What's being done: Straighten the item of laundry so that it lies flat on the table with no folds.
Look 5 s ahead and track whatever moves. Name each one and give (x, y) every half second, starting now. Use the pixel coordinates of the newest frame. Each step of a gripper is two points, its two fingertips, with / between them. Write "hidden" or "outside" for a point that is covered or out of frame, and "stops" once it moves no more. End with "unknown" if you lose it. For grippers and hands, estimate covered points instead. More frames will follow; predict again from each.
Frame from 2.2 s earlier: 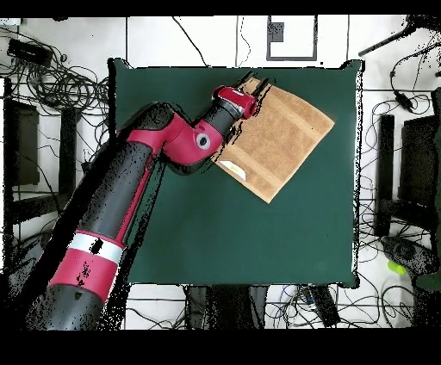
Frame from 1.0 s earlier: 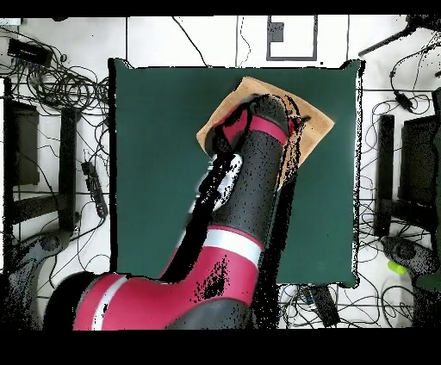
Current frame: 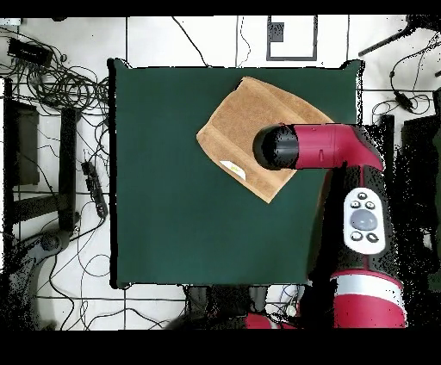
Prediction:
gripper: (295, 134)/(306, 143) (282, 137)/(293, 146) (270, 138)/(281, 148) (265, 137)/(276, 147) (259, 143)/(269, 152) (260, 161)/(270, 169) (257, 173)/(268, 180) stops

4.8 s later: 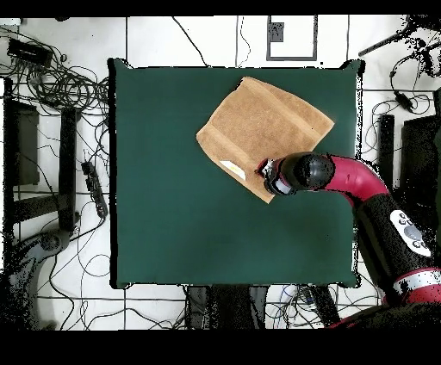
tan towel with white label: (264, 136) (264, 137) (263, 140) (261, 152) (260, 161) (259, 167) (259, 172) stops
gripper: (258, 172)/(267, 180) (257, 172)/(267, 180) (256, 175)/(266, 182) (252, 186)/(262, 193) (247, 203)/(258, 209) (245, 209)/(256, 215) (242, 215)/(253, 221) (235, 239)/(247, 244) (226, 267)/(238, 272) (230, 254)/(243, 258) (233, 224)/(245, 228)

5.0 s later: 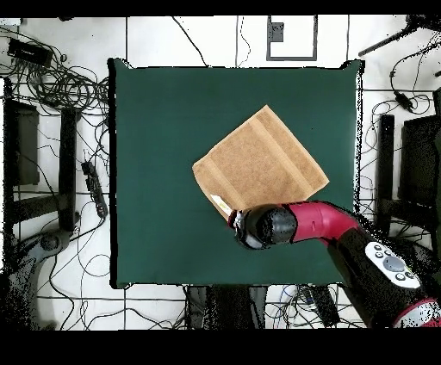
gripper: (233, 222)/(245, 227) (231, 200)/(242, 205) (221, 185)/(232, 190) (210, 175)/(221, 180) (205, 168)/(216, 171) (204, 164)/(215, 168) (204, 164)/(215, 168) (203, 164)/(215, 167) (203, 164)/(216, 166) (204, 164)/(217, 165) (206, 163)/(219, 164)

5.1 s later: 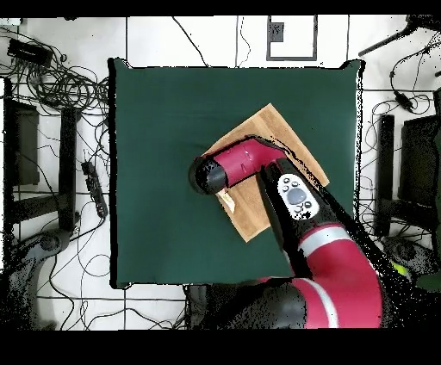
tan towel with white label: (262, 171) (271, 167) stops
gripper: (208, 161)/(221, 162) (226, 148)/(238, 147) (249, 142)/(261, 147) (253, 143)/(259, 154) (220, 150)/(227, 161) (215, 155)/(227, 161) (225, 141)/(238, 143) (244, 121)/(258, 123) (254, 120)/(266, 125) (252, 127)/(263, 132) (243, 134)/(254, 140)

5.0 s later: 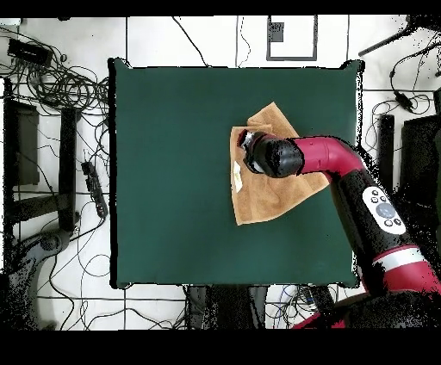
tan towel with white label: (272, 166) (272, 166) (272, 166) (271, 166) (268, 166) (263, 165) (259, 164) (258, 164) (254, 163) (244, 160) (239, 159)
gripper: (243, 134)/(254, 140) (243, 132)/(253, 138) (246, 129)/(254, 138) (245, 128)/(251, 137) (238, 129)/(244, 139) (216, 137)/(223, 146) (204, 141)/(211, 150) (203, 141)/(210, 150) (193, 143)/(201, 151) (177, 141)/(186, 149) (171, 140)/(180, 148)

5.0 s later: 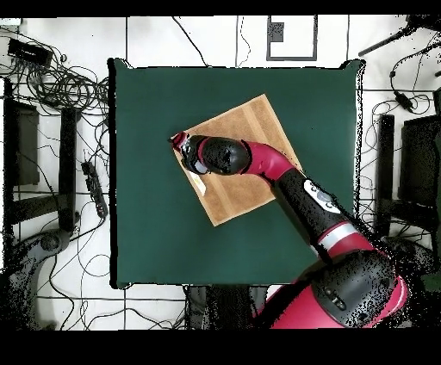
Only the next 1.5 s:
gripper: (171, 141)/(180, 148) (169, 145)/(180, 150) (176, 157)/(189, 160) (194, 149)/(209, 153)

